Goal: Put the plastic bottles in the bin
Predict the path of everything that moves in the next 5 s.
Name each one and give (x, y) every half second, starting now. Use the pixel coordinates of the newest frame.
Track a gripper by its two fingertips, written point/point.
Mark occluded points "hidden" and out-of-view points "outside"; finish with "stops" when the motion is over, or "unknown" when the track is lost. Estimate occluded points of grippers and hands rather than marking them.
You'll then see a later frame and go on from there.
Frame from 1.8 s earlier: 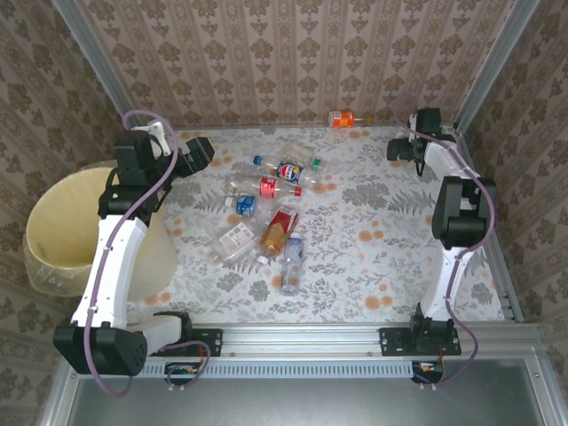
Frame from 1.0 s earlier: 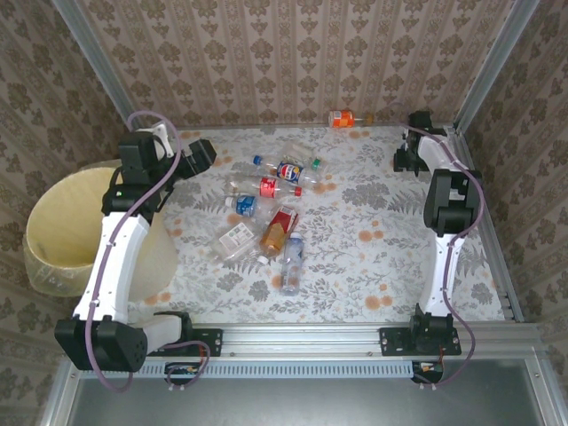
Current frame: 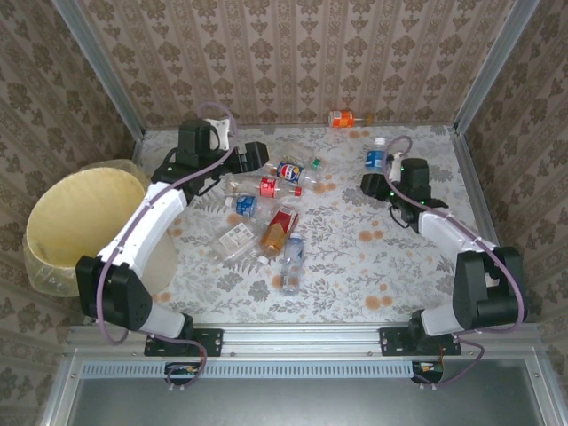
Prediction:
clear water bottle with blue label and white cap: (375, 164) (348, 167) (321, 170) (305, 171) (296, 170) (262, 156) (212, 148) (156, 147) hidden hidden (117, 239)
robot's left gripper: (242, 154)/(267, 149) (295, 163)/(314, 159) (307, 160)/(326, 156) (311, 166)/(324, 163) (300, 166)/(313, 162) (264, 146)/(278, 142) (215, 137)/(233, 133) (148, 130)/(174, 125) (77, 163)/(104, 153) (52, 218)/(92, 193) (61, 212)/(101, 186)
robot's right gripper: (367, 176)/(382, 179) (326, 184)/(338, 182) (308, 187)/(320, 184) (303, 186)/(315, 183) (304, 185)/(325, 175) (344, 171)/(375, 170) (357, 174)/(387, 182) (352, 174)/(381, 181) (350, 173)/(379, 180) (338, 164)/(367, 169) (338, 164)/(366, 169)

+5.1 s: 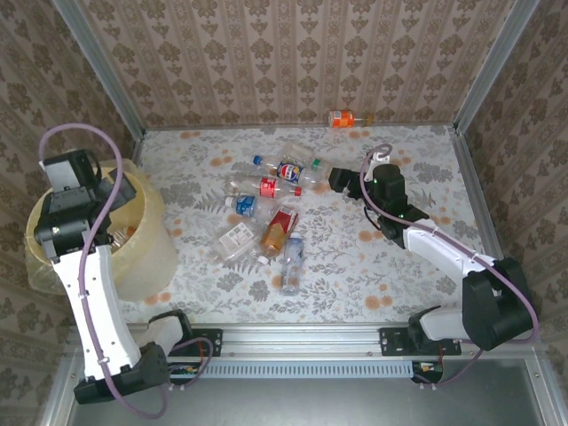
square clear bottle with white label: (236, 241) (236, 241) (236, 241) (236, 241) (236, 240) (236, 239) (236, 238) (229, 227) (210, 193) (187, 174) (161, 197)
robot's left gripper: (72, 204)/(112, 180) (164, 155)/(201, 153) (236, 200)/(262, 218) (233, 229)/(253, 251) (228, 227)/(247, 249) (222, 218)/(243, 239) (222, 224)/(241, 244) (221, 213)/(239, 232) (203, 182)/(228, 197) (154, 145)/(188, 147) (76, 162)/(115, 154)
robot's right gripper: (338, 166)/(366, 170) (342, 174)/(370, 179) (343, 176)/(371, 180) (345, 177)/(373, 182) (346, 179)/(375, 183) (347, 180)/(376, 185) (348, 181)/(377, 186) (348, 181)/(377, 186) (344, 179)/(372, 182) (342, 179)/(371, 182) (337, 176)/(365, 179)

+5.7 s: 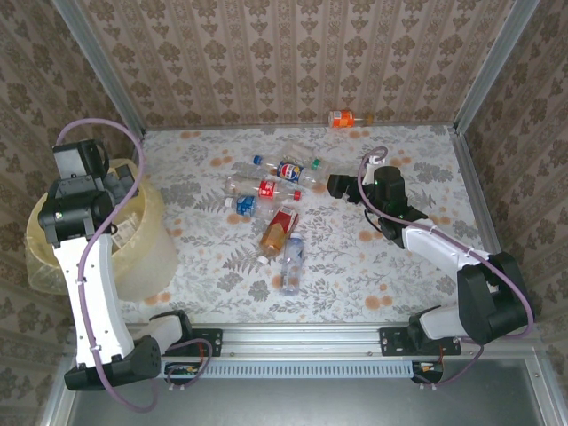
slim clear bottle with pale blue label: (292, 264) (292, 264) (292, 264) (292, 264) (303, 263) (315, 243) (323, 205) (317, 176) (300, 170) (287, 172) (273, 174)
robot's left gripper: (70, 195)/(114, 177) (108, 174)/(148, 160) (165, 152)/(199, 144) (162, 151)/(196, 142) (163, 153)/(197, 143) (175, 152)/(207, 142) (219, 154)/(247, 147) (282, 168)/(302, 165) (301, 170)/(321, 167) (306, 167)/(317, 165) (296, 165)/(309, 164)
robot's right gripper: (334, 172)/(362, 174) (328, 188)/(356, 189) (299, 236)/(327, 229) (280, 275)/(306, 257) (300, 276)/(325, 263) (319, 267)/(335, 260) (324, 216)/(339, 216) (312, 194)/(325, 193) (295, 191)/(306, 188) (290, 195)/(306, 190) (291, 196)/(314, 183)

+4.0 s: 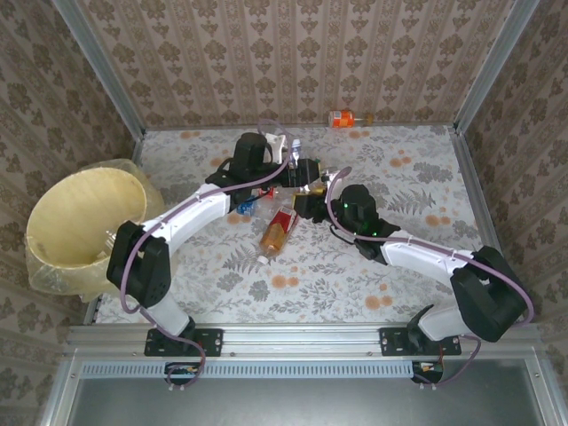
slim clear bottle with pale blue label: (300, 170) (287, 172) (273, 174) (245, 171) (216, 164) hidden (50, 172) hidden hidden (89, 232) (90, 233)
robot's left gripper: (301, 170)/(321, 167) (306, 167)/(317, 165) (295, 165)/(308, 164) (248, 154)/(264, 153) (182, 135)/(204, 136) (108, 142)/(133, 141) (33, 185)/(59, 178) (15, 223)/(50, 206) (39, 203)/(79, 185) (124, 153)/(164, 143) (203, 165)/(236, 153)
robot's right gripper: (295, 191)/(306, 188) (290, 195)/(306, 190) (291, 196)/(314, 183) (308, 189)/(337, 182) (313, 187)/(342, 183) (310, 184)/(339, 180) (306, 178)/(336, 174) (306, 178)/(336, 173) (308, 180)/(338, 176) (315, 183)/(345, 180) (328, 190)/(359, 188)

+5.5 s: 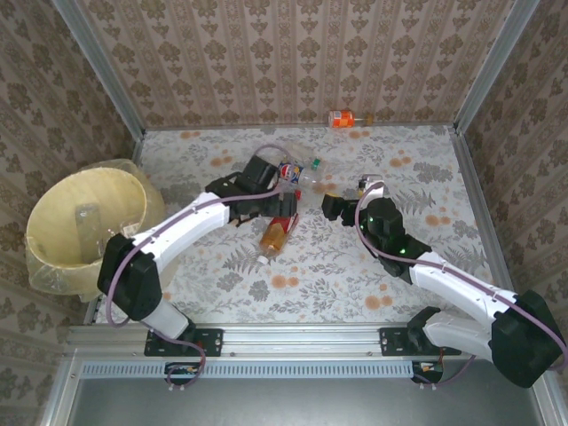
amber bottle with red label: (278, 233) (280, 235) (282, 236) (286, 229) (284, 209) (261, 173) (202, 143) (99, 150) hidden (105, 236) (102, 241)
robot's left gripper: (259, 201)/(290, 202) (269, 227)/(298, 237) (272, 236)/(291, 244) (276, 229)/(294, 238) (274, 206)/(293, 212) (250, 171)/(272, 174) (190, 143)/(215, 140) (80, 153)/(108, 142) (35, 215)/(59, 198) (37, 235)/(72, 207) (83, 197)/(122, 174)
robot's right gripper: (331, 189)/(362, 189) (334, 192)/(364, 192) (335, 192)/(365, 193) (333, 193)/(363, 193) (324, 198)/(353, 196) (310, 193)/(338, 190) (306, 189)/(333, 186) (304, 187)/(332, 184) (299, 182)/(326, 176) stops

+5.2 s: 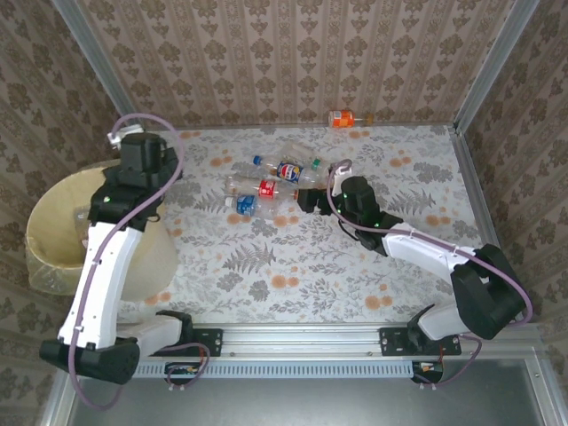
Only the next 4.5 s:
short clear bottle with blue label: (251, 206) (251, 206) (251, 206) (250, 208) (248, 209) (242, 216) (239, 210) (223, 192) (200, 165) (151, 148)
robot's left gripper: (120, 170)/(160, 154) (186, 158)/(220, 145) (219, 200)/(243, 179) (237, 214)/(254, 190) (243, 225)/(258, 206) (236, 226)/(252, 213) (234, 217)/(249, 209) (224, 200)/(239, 193) (195, 174)/(212, 166) (155, 161)/(172, 152)
robot's right gripper: (303, 186)/(331, 183) (313, 186)/(342, 185) (319, 190)/(348, 190) (328, 192)/(358, 193) (331, 194)/(362, 195) (332, 194)/(362, 196) (328, 195)/(358, 195) (316, 197)/(345, 195) (311, 196)/(339, 193) (307, 194)/(334, 191)

